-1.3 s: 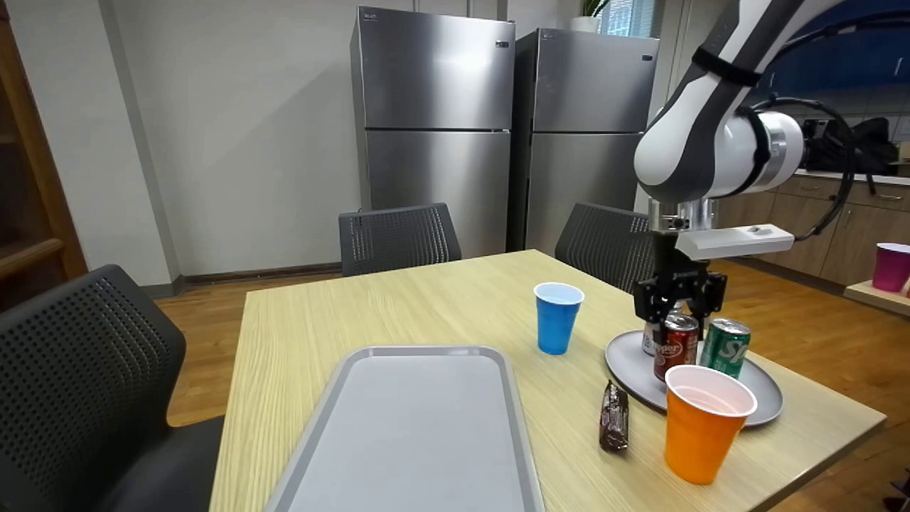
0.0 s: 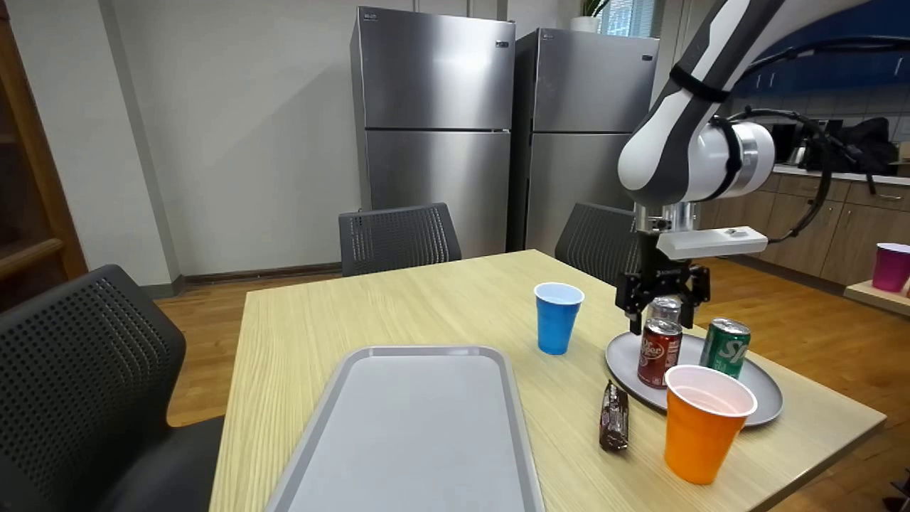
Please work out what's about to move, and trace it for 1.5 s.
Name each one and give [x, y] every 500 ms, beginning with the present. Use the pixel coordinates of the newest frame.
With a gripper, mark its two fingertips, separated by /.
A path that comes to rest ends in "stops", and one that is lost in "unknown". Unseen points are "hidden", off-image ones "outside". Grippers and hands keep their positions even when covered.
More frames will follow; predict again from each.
gripper: [684, 327]/[640, 335] [679, 306]/[634, 313] [665, 281]/[621, 287] [637, 265]/[594, 272]

